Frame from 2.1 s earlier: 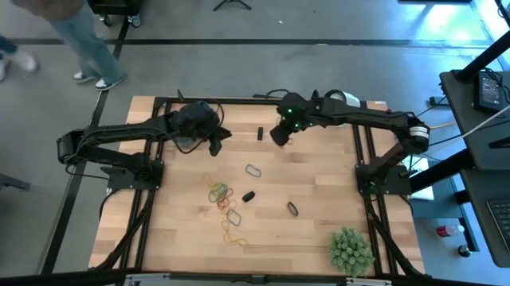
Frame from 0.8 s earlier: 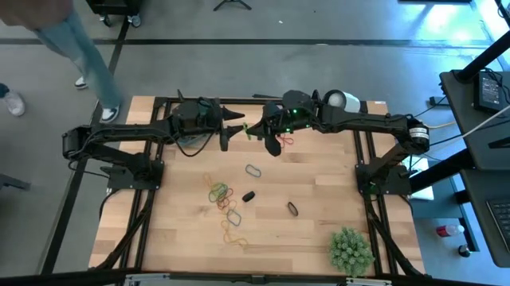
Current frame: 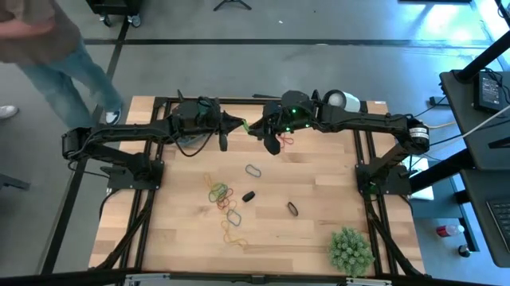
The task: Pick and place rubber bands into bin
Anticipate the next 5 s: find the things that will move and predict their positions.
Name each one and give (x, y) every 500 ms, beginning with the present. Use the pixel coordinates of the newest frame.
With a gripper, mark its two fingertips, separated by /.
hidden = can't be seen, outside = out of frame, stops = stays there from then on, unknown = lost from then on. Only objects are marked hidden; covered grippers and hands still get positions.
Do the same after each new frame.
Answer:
green rubber band: (246, 126) hidden (194, 127) (195, 125) (196, 123) hidden hidden (195, 122) stops
robot's left gripper: (246, 121)/(246, 121) (208, 112)/(208, 112) (190, 118)/(190, 118) (188, 121)/(193, 124) (184, 114)/(190, 116) (187, 113)/(192, 116) (203, 130)/(208, 134) (219, 154)/(223, 159) (214, 181)/(219, 185) (216, 181)/(219, 185) (221, 186)/(221, 186)
robot's right gripper: (248, 133)/(249, 129) (252, 136)/(255, 128) (250, 138)/(252, 130) (249, 138)/(252, 130) (249, 138)/(252, 131) (262, 142)/(265, 139) (283, 152)/(283, 151) (302, 165)/(302, 165) (305, 170)/(305, 170) (303, 175)/(303, 174) (301, 176)/(301, 176)

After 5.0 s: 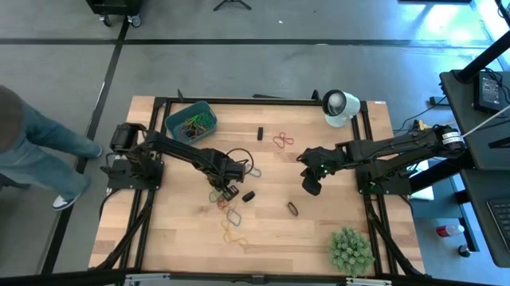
grey-blue rubber band: (218, 194) hidden hidden (222, 169) hidden hidden hidden hidden hidden (227, 176) (227, 176)
robot's left gripper: (221, 186)/(221, 186) (215, 170)/(215, 170) (212, 155)/(212, 156) (219, 151)/(220, 151) (225, 153)/(225, 153) (228, 152)/(229, 153) (213, 163)/(219, 168) (218, 163)/(223, 167) (218, 166)/(222, 169) (224, 163)/(224, 164) (225, 166)/(227, 168)
robot's right gripper: (301, 176)/(301, 176) (296, 175)/(296, 175) (283, 167)/(283, 167) (249, 174)/(250, 167) (231, 175)/(233, 166) (236, 174)/(239, 166) (254, 179)/(258, 171) (265, 181)/(268, 172) (267, 187)/(270, 178) stops

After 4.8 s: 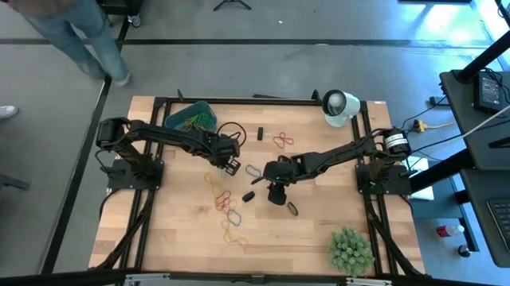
grey-blue rubber band: (227, 176) (228, 176) (228, 176) (227, 175) (219, 170) (200, 148) (192, 133) stops
robot's left gripper: (225, 162)/(225, 162) (223, 164)/(228, 167) (225, 166)/(228, 169) (226, 171)/(226, 171) (220, 164)/(220, 164) (198, 141)/(198, 141) (190, 121)/(191, 121) (186, 118)/(190, 122) (189, 126)/(194, 130) (209, 156)/(213, 161) (218, 180)/(222, 183)
robot's right gripper: (268, 189)/(270, 180) (267, 189)/(269, 180) (267, 189)/(269, 180) (268, 189)/(270, 180) (271, 184)/(271, 183) (270, 179)/(271, 175) (263, 172)/(267, 168) (265, 171)/(268, 167) (294, 171)/(294, 170) (312, 175)/(312, 174) (313, 174)/(313, 173)

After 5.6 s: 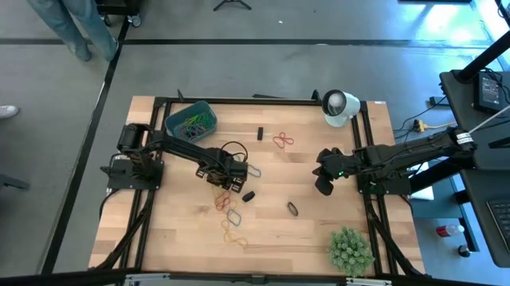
robot's left gripper: (220, 184)/(224, 186) (222, 186)/(227, 188) (218, 185)/(223, 186) (220, 186)/(221, 187) (225, 178)/(225, 178) (213, 180)/(215, 180) (212, 183)/(220, 184) (217, 185)/(225, 187) (218, 185)/(225, 187) (218, 185)/(225, 187) (220, 190)/(220, 190)
robot's right gripper: (313, 174)/(313, 173) (313, 174)/(313, 173) (312, 173)/(312, 173) (311, 173)/(311, 173) (310, 173)/(311, 173) (310, 172)/(310, 172) (309, 172)/(310, 172) (309, 172)/(310, 172) (302, 172)/(302, 171) stops

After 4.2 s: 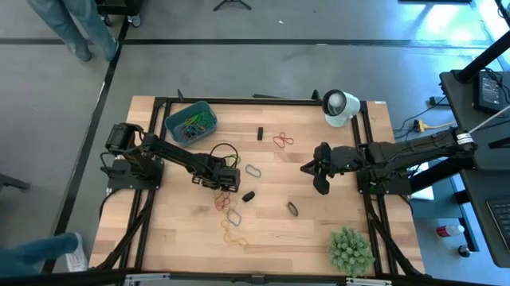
yellow rubber band: (212, 185) (212, 185) (212, 185) hidden hidden (190, 130) stops
robot's left gripper: (218, 185)/(225, 187) (218, 187)/(224, 189) (220, 188)/(220, 188) (217, 166)/(217, 166) (199, 136)/(200, 136) (188, 111)/(188, 111) (187, 118)/(192, 119) (194, 109)/(199, 110) (203, 100)/(206, 101) (205, 100)/(208, 101) (207, 102)/(210, 104)
robot's right gripper: (301, 170)/(301, 169) (300, 170)/(301, 169) (300, 170)/(301, 169) (300, 169)/(301, 168) (300, 161)/(301, 160) (301, 153)/(302, 152) (302, 148)/(303, 147) stops

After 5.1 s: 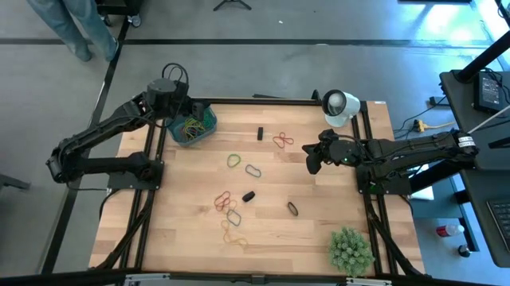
red rubber band: (283, 141) (283, 141) hidden hidden hidden hidden hidden hidden (194, 127) stops
robot's left gripper: (207, 102)/(210, 104) (213, 121)/(215, 123) (221, 161)/(221, 161) (217, 177)/(217, 177) (208, 177)/(208, 177) (203, 175)/(203, 175) stops
robot's right gripper: (302, 148)/(303, 147) (301, 152)/(301, 152) (289, 150)/(289, 150) (279, 145)/(284, 140) (282, 143)/(287, 139) (284, 144)/(284, 144) (264, 135)/(264, 135) (221, 118)/(221, 118) (199, 120)/(199, 120) (200, 123)/(205, 120) (204, 121)/(207, 119)

